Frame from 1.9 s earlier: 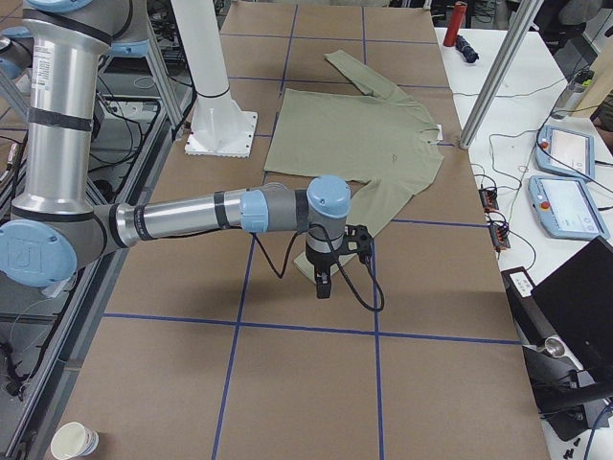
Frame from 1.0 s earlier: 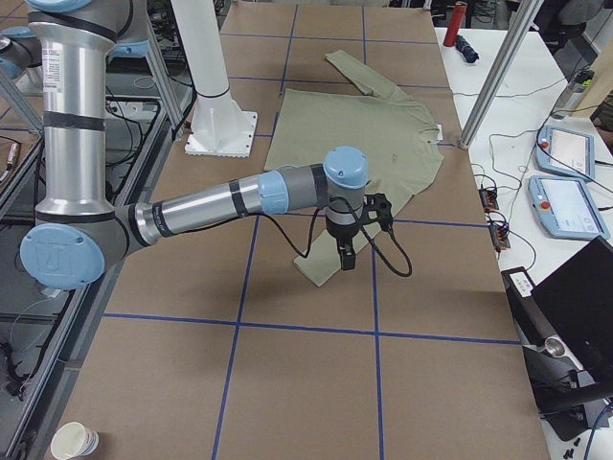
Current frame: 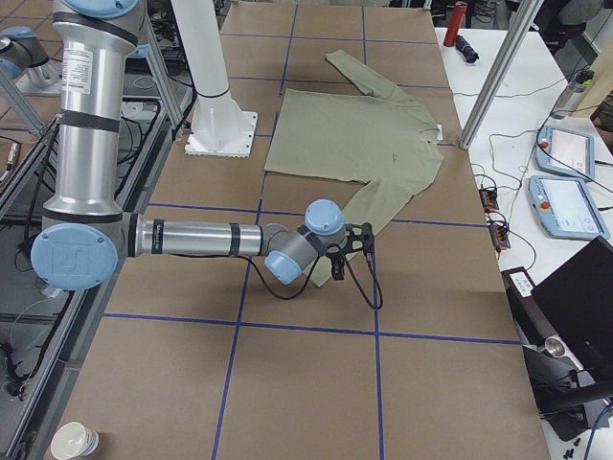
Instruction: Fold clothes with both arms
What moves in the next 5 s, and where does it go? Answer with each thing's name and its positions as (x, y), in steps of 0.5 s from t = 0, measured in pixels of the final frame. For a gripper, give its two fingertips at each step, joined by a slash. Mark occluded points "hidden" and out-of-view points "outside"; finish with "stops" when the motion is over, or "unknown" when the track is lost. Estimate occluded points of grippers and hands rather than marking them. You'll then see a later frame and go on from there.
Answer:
robot's right gripper: (340, 247)/(341, 274) (328, 261)/(327, 286) (321, 267)/(320, 289) (320, 267)/(319, 288) (320, 267)/(319, 286) (320, 268)/(319, 287) (319, 271)/(319, 286) (321, 270)/(320, 271) (328, 224)/(328, 225) (358, 157)/(358, 157) (393, 110)/(393, 110)

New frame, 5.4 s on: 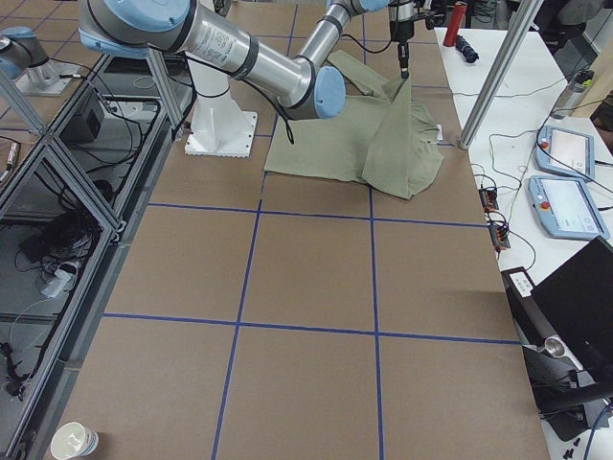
robot's left gripper: outside outside outside outside outside outside (352, 22)/(343, 30) (334, 37)/(323, 44) (330, 46)/(319, 53) (332, 51)/(320, 59) (330, 56)/(323, 61)
robot's right gripper: (404, 80)/(404, 80) (389, 80)/(388, 81) (387, 85)/(387, 85) (393, 76)/(392, 83) (406, 72)/(403, 87) (420, 96)/(421, 111) (424, 144)/(431, 164) (420, 164)/(428, 185) stops

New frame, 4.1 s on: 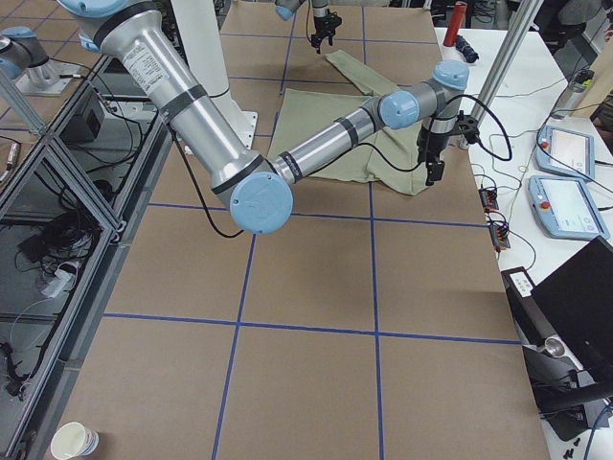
robot's left gripper: (330, 47)/(319, 55) (332, 53)/(321, 60) (328, 58)/(325, 60) (331, 54)/(331, 55) (369, 41)/(369, 42) (396, 44)/(396, 44) (403, 81)/(403, 81) (384, 119)/(384, 119) (375, 136)/(375, 136) (374, 129)/(371, 136) (389, 96)/(384, 105)
robot's right gripper: (420, 163)/(428, 185) (420, 163)/(428, 184) (420, 163)/(428, 184) (418, 168)/(426, 190) (413, 193)/(422, 216) (409, 209)/(421, 234) (407, 211)/(420, 236) (407, 211)/(420, 235) (407, 211)/(420, 235) (407, 205)/(420, 229) (404, 181)/(414, 202)

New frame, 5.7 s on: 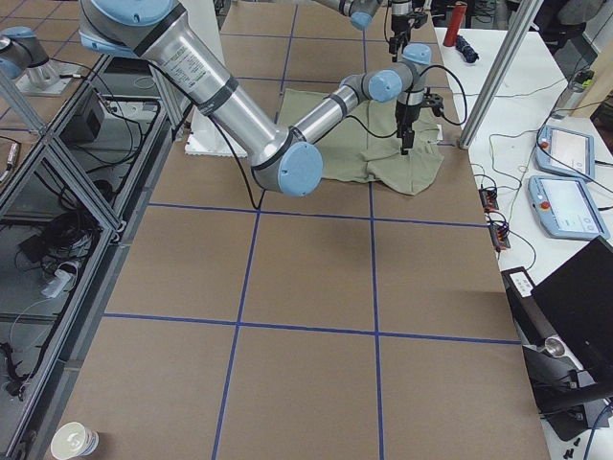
robot's right gripper: (399, 139)/(403, 154) (385, 129)/(389, 139) (381, 137)/(384, 143) (379, 138)/(382, 143) (378, 139)/(381, 143) (377, 141)/(380, 145) (378, 143)/(379, 144) (379, 142)/(379, 142) (385, 142)/(385, 142) (391, 158)/(391, 159) (393, 165)/(394, 166)

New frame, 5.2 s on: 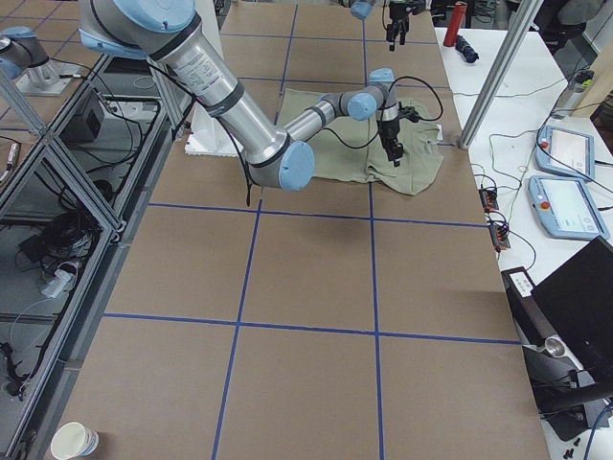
robot's left gripper: (401, 47)/(391, 53) (389, 41)/(382, 47) (354, 43)/(350, 48) (322, 56)/(321, 57) (299, 77)/(302, 78) (293, 87)/(295, 89) (290, 91)/(292, 93) (289, 92)/(291, 95) (287, 96)/(288, 97) stops
robot's right gripper: (391, 162)/(396, 166) (379, 140)/(383, 155) (336, 128)/(330, 148) (295, 119)/(284, 138) (283, 132)/(272, 152) (282, 137)/(272, 157) (282, 137)/(272, 157) (282, 137)/(272, 157) (282, 137)/(271, 157) (278, 146)/(266, 165) (270, 159)/(255, 174)

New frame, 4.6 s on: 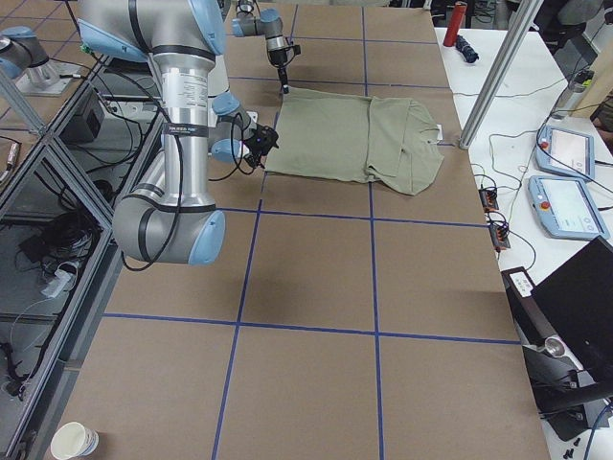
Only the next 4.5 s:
robot's right gripper: (277, 148)/(265, 166) (269, 159)/(255, 175) (271, 158)/(257, 173) (273, 155)/(260, 170) (275, 157)/(263, 172) (275, 160)/(264, 174) (275, 158)/(266, 169) (272, 165)/(272, 165) (270, 163)/(269, 164) (274, 154)/(263, 167)

